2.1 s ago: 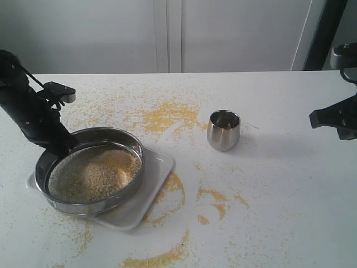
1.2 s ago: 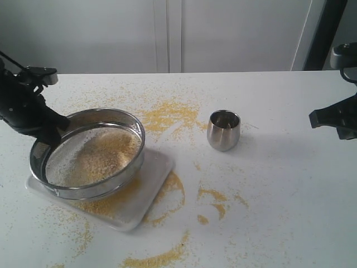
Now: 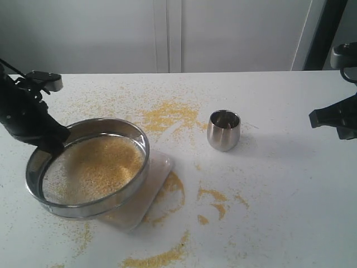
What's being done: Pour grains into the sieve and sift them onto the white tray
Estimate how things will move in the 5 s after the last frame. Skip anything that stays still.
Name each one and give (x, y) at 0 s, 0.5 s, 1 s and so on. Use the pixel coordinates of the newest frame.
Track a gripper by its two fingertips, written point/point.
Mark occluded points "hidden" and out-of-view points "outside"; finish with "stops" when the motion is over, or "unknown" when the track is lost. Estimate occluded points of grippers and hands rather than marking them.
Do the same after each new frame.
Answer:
round metal sieve: (88, 168) (89, 162) (86, 149) (90, 155) (94, 161) (97, 170) (104, 160) (96, 144) (101, 146) (102, 152) (98, 164)
robot's left gripper: (56, 146)/(61, 146) (58, 138)/(63, 138) (54, 132)/(58, 133) (57, 143)/(61, 144) (59, 140)/(63, 141) (64, 146)/(69, 146) (63, 135)/(68, 135) (65, 140)/(70, 140) (67, 146)/(72, 146) (62, 136)/(67, 135) (50, 141)/(55, 141)

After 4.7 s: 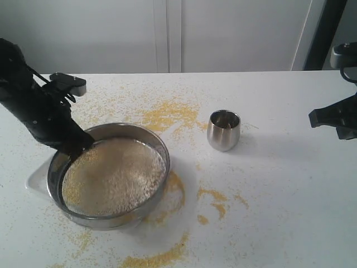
round metal sieve: (109, 175) (90, 156) (99, 179) (99, 167) (108, 164) (108, 162) (93, 162) (77, 161) (61, 159) (77, 156) (92, 155)
robot's left gripper: (72, 148)/(76, 149) (52, 144)/(57, 143) (65, 154)/(70, 154) (61, 144)/(66, 144) (43, 142)/(48, 143) (30, 136)/(35, 136) (26, 139)/(32, 139) (39, 144)/(44, 144) (23, 143)/(28, 143) (35, 141)/(40, 141) (78, 139)/(82, 140)

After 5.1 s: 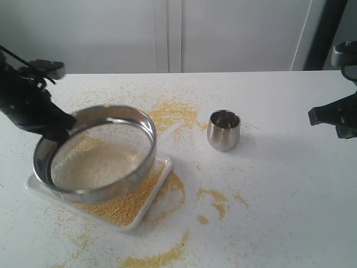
round metal sieve: (95, 155) (79, 143) (64, 147) (94, 152) (84, 158) (105, 168) (76, 150) (72, 156) (78, 165) (94, 168) (103, 165)
robot's left gripper: (64, 136)/(68, 137) (51, 130)/(56, 130) (33, 129)/(38, 129) (61, 129)/(66, 129) (46, 134)/(51, 134) (58, 136)/(62, 137) (42, 134)/(47, 134) (28, 139)/(33, 139) (34, 141)/(39, 141) (25, 138)/(30, 139) (27, 134)/(32, 135)

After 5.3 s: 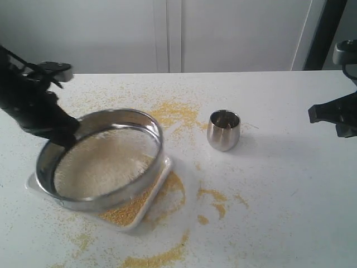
round metal sieve: (100, 160) (87, 160) (96, 174) (94, 170) (105, 170) (128, 177) (189, 197) (223, 203) (224, 205) (221, 197) (220, 191)
robot's left gripper: (62, 138)/(67, 139) (56, 144)/(61, 144) (41, 147)/(45, 147) (50, 146)/(55, 147) (59, 144)/(64, 144) (91, 146)/(96, 147) (154, 156)/(158, 158) (186, 165)/(190, 167) (190, 167)/(194, 169) (184, 160)/(188, 162) (175, 151)/(198, 162)

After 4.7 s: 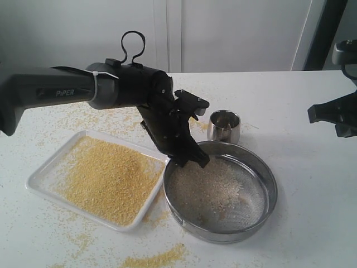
robot's left gripper: (183, 157)/(189, 159) (171, 154)/(196, 166) (166, 139)/(172, 142) (115, 146)/(117, 148) (94, 151)/(96, 153) (73, 122)/(75, 124) (26, 61)/(29, 63) outside outside outside outside

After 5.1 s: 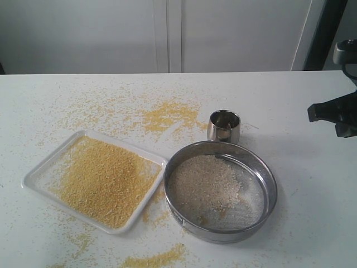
robot's right gripper: (340, 131)/(340, 131) (340, 131)/(340, 131) (340, 131)/(340, 131) (340, 131)/(340, 131) (340, 131)/(340, 131) (342, 126)/(342, 126) outside outside outside outside outside

